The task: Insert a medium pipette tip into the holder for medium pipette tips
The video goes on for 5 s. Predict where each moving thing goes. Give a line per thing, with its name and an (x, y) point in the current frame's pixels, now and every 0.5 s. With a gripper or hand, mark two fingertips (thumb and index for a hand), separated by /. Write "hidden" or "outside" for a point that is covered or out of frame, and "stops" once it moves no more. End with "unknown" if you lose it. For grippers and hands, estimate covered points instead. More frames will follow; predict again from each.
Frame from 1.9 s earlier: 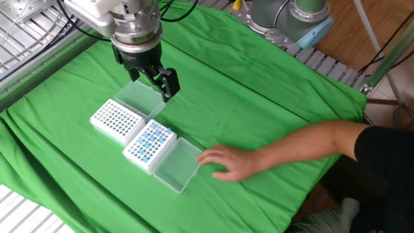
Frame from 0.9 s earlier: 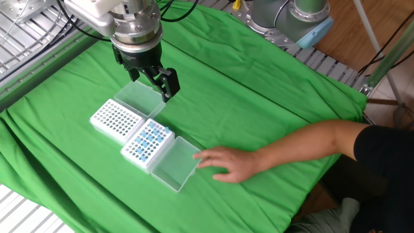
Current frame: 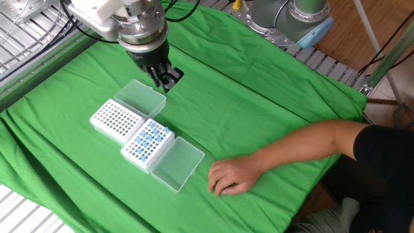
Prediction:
white pipette tip box with clear hinged lid: (161, 155) (161, 155) (161, 155) (171, 148) (181, 142) (191, 133) (209, 110) (219, 98) stops
blue pipette tip: (168, 133) (168, 133) (168, 133) (181, 129) (194, 125) (205, 118) (224, 95) (237, 91) stops
blue pipette tip: (153, 129) (153, 129) (153, 129) (168, 123) (183, 116) (197, 108) (220, 87) (236, 79) (239, 78) stops
human hand: (221, 192)/(215, 195) (221, 192)/(215, 195) (220, 190)/(214, 194) (218, 185)/(212, 183) (216, 180)/(211, 173) (216, 172)/(211, 162) (218, 150)/(219, 141) (216, 140)/(220, 130) (216, 138)/(216, 125) stops
gripper: (164, 86)/(164, 85) (166, 85)/(165, 84) (171, 91)/(162, 86) (170, 103)/(161, 98) (170, 109)/(161, 105) (170, 111)/(161, 107) (170, 111)/(161, 108) (169, 114)/(158, 109) (174, 114)/(162, 109) (168, 119)/(157, 113) (171, 114)/(158, 108)

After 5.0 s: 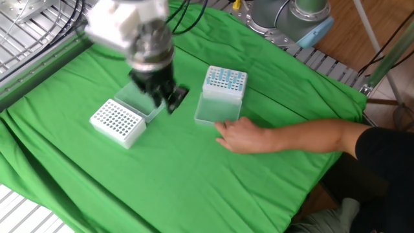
white pipette tip box with clear hinged lid: (221, 96) (185, 130) (176, 139) (174, 141) stops
blue pipette tip: (240, 90) (199, 109) (185, 120) (182, 122) stops
blue pipette tip: (239, 78) (189, 101) (172, 112) (169, 115) stops
human hand: (216, 139)/(215, 123) (213, 164)/(208, 152) (208, 158)/(204, 152) stops
gripper: (171, 113)/(158, 107) (190, 87)/(174, 81) (190, 83)/(175, 77) (187, 84)/(173, 78) (192, 83)/(176, 77) (194, 96)/(179, 90) (193, 109)/(178, 103) (191, 114)/(177, 108) (190, 118)/(177, 112) (191, 119)/(178, 113) (196, 113)/(183, 107)

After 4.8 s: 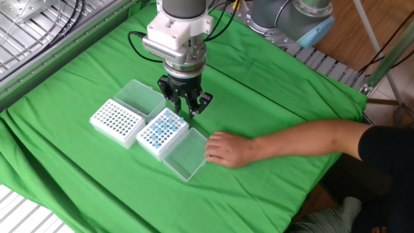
white pipette tip box with clear hinged lid: (173, 144) (176, 141) (178, 139) (180, 136) (180, 135) (180, 134) (180, 134) (181, 132) (178, 138) (172, 148) (169, 151)
blue pipette tip: (182, 124) (184, 121) (186, 119) (188, 116) (188, 116) (188, 116) (188, 116) (190, 109) (187, 99) (172, 93) (159, 92)
blue pipette tip: (169, 117) (171, 115) (173, 112) (175, 109) (176, 109) (176, 108) (177, 107) (179, 105) (173, 111) (166, 121) (160, 125)
human hand: (206, 159)/(205, 155) (209, 157)/(207, 151) (211, 154)/(209, 147) (213, 152)/(210, 144) (213, 152)/(210, 143) (213, 152)/(210, 143) (213, 151)/(210, 142) (212, 150)/(210, 142) (212, 156)/(209, 148) (211, 160)/(206, 156) (209, 158)/(202, 156)
gripper: (192, 117)/(179, 111) (197, 111)/(183, 105) (196, 112)/(184, 106) (195, 113)/(183, 107) (194, 113)/(184, 108) (194, 115)/(187, 111) (190, 113)/(189, 113) (191, 107)/(191, 107) (190, 96)/(190, 95) (178, 85)/(178, 85) (158, 87)/(158, 87)

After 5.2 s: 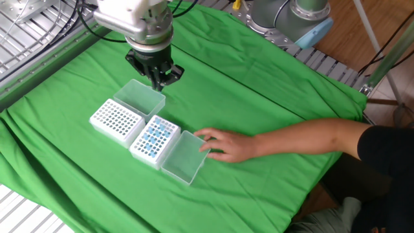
blue pipette tip: (158, 91) (153, 90) (139, 95) (125, 99) (112, 102) (95, 107) (88, 111) (89, 113) (91, 113) stops
gripper: (159, 86)/(159, 86) (152, 86)/(152, 86) (122, 98)/(122, 98) (125, 98)/(125, 98) (113, 97)/(113, 97) (93, 101)/(93, 101) (87, 107)/(86, 107) (88, 108)/(87, 108) (91, 109)/(90, 109) stops

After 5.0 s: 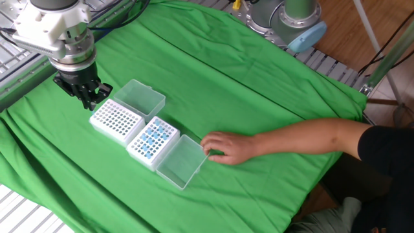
gripper: (92, 107)/(92, 107) (91, 108)/(91, 108) (91, 109)/(91, 109) (91, 109)/(90, 109) (92, 107)/(91, 107) (92, 107)/(91, 107) (92, 108)/(92, 108) (100, 110)/(87, 107) (104, 109)/(90, 105) (123, 113)/(111, 108) (145, 119)/(135, 114)

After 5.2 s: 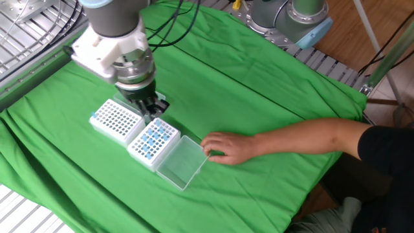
blue pipette tip: (159, 126) (159, 126) (159, 126) (159, 126) (158, 127) (158, 128) (156, 126) (150, 118) (134, 112) (117, 113) (100, 115)
gripper: (154, 118)/(144, 112) (164, 119)/(154, 113) (167, 121)/(158, 116) (166, 124)/(159, 119) (163, 124)/(158, 121) (158, 123)/(158, 123) (157, 121)/(157, 121) (152, 111)/(152, 110) (127, 104)/(127, 104) (97, 109)/(97, 109) (88, 112)/(88, 111)

